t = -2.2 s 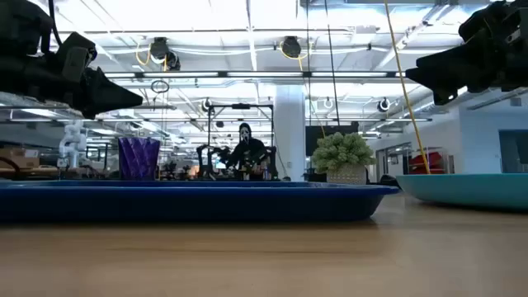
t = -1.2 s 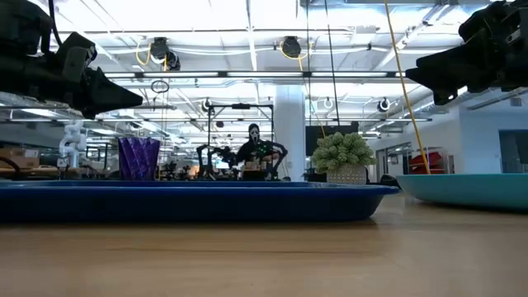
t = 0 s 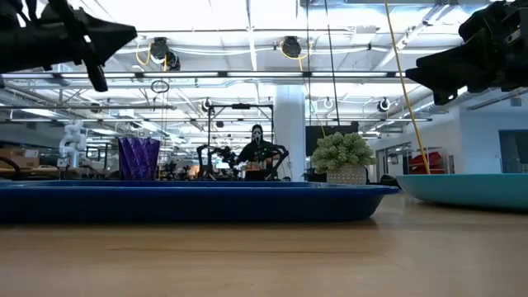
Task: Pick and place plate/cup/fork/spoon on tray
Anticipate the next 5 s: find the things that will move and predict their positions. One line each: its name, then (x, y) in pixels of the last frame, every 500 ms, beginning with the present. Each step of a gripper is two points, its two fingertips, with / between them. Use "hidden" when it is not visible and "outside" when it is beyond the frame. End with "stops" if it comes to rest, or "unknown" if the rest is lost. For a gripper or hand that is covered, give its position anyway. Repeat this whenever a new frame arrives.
robot's left gripper: (137, 31)/(136, 28) outside (184, 11)/(184, 9) (186, 32)/(186, 31) (194, 55)/(195, 54) (196, 45)/(196, 43) (182, 69)/(183, 69) (157, 80)/(158, 80) (136, 99)/(136, 99) (144, 120)/(144, 120) (140, 131)/(144, 130)
robot's right gripper: (416, 79)/(407, 87) (416, 78)/(407, 87) (407, 63)/(402, 73) (408, 45)/(410, 54) (404, 57)/(406, 65) outside/(420, 13) outside (350, 20)/(351, 24) (349, 10)/(351, 15) (349, 14)/(351, 18) (350, 19)/(352, 23)

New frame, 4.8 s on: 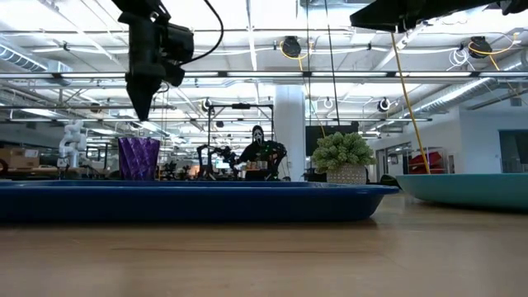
purple textured cup: (139, 163) (139, 163) (137, 163) (133, 159) (136, 138) (136, 125) (117, 129) (98, 148) (96, 155) (95, 158) (92, 159)
robot's left gripper: (142, 124)/(144, 123) (139, 146)/(142, 145) (138, 151)/(140, 152) (129, 150)/(129, 150) (141, 123)/(141, 123) (143, 103)/(143, 103) (104, 108)/(104, 108) (92, 128)/(92, 128) (97, 132)/(97, 132) (96, 131)/(96, 131) (80, 125)/(80, 125)
robot's right gripper: (350, 18)/(351, 22) (350, 21)/(352, 24) (350, 23)/(352, 26) (350, 23)/(352, 26) (351, 26)/(352, 29) (357, 48)/(361, 47) stops

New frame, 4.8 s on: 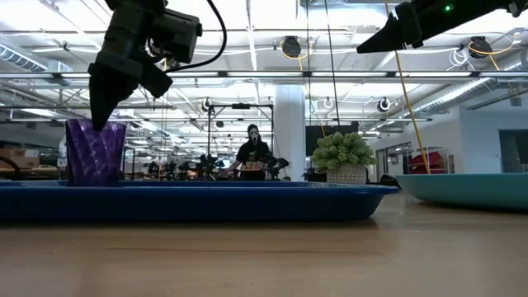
purple textured cup: (95, 159) (88, 160) stops
robot's left gripper: (95, 131)/(95, 131) (85, 118)/(85, 118) (98, 118)/(98, 117) (191, 74)/(192, 72) (241, 83)/(241, 81) (290, 60)/(291, 59) outside outside outside outside (279, 1)/outside
robot's right gripper: (358, 49)/(361, 49) (357, 49)/(361, 49) (357, 49)/(361, 49) (357, 49)/(361, 48) (363, 62)/(368, 62) (343, 105)/(348, 107) (374, 138)/(376, 137) (450, 163)/(441, 161) (453, 174)/(447, 172) (454, 174)/(451, 174) (453, 176)/(444, 174)

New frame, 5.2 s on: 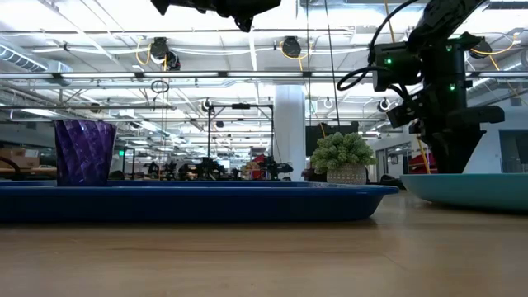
teal plate: (501, 191) (501, 191) (492, 191) (446, 171) (383, 155) (318, 139) (260, 132) (214, 144) (176, 155) (175, 173) (180, 176)
robot's left gripper: (279, 1)/outside (277, 6)/(276, 3) (276, 12)/(275, 10) outside outside outside outside outside outside outside outside
robot's right gripper: (453, 176)/(444, 174) (460, 186)/(451, 183) (455, 185)/(455, 185) (415, 151)/(415, 151) (391, 141)/(391, 141) (348, 155)/(348, 155) (287, 143)/(287, 143) (233, 143)/(233, 143) (220, 156)/(220, 156) (213, 152)/(217, 155) (278, 148)/(278, 151)

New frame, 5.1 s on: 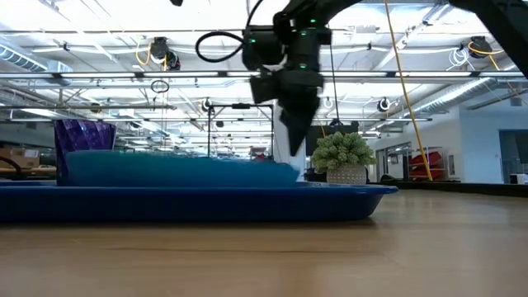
teal plate: (182, 175) (178, 178) (173, 180) (159, 181) (154, 181) (149, 181) (140, 181) stops
robot's right gripper: (300, 152)/(297, 155) (324, 165)/(318, 168) (317, 182)/(310, 184) (283, 170)/(280, 173) (283, 175)/(281, 180) (266, 190)/(266, 194) (302, 187)/(302, 186) (275, 163)/(277, 164) (272, 173)/(272, 173) (277, 184)/(277, 184) (290, 195)/(289, 193)

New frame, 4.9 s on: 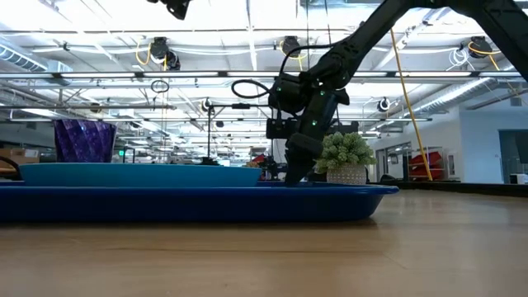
purple textured cup: (84, 160) (101, 160) (121, 160) (135, 160) (139, 160) (135, 160) (139, 159) (141, 159) (149, 159) stops
teal plate: (140, 181) (160, 181) (182, 181) (201, 181) (206, 181) (214, 181) (228, 181) (235, 181) (243, 181) stops
dark blue tray: (169, 202) (185, 202) (203, 201) (216, 200) (219, 200) (231, 201) (244, 202) (251, 203) (260, 203) stops
robot's right gripper: (285, 193)/(285, 192) (304, 198)/(302, 196) (320, 195)/(316, 191) (327, 193)/(321, 189) (327, 192)/(322, 190) (328, 192)/(324, 190) (337, 192)/(332, 190) (340, 192)/(336, 190) (347, 193)/(344, 191) stops

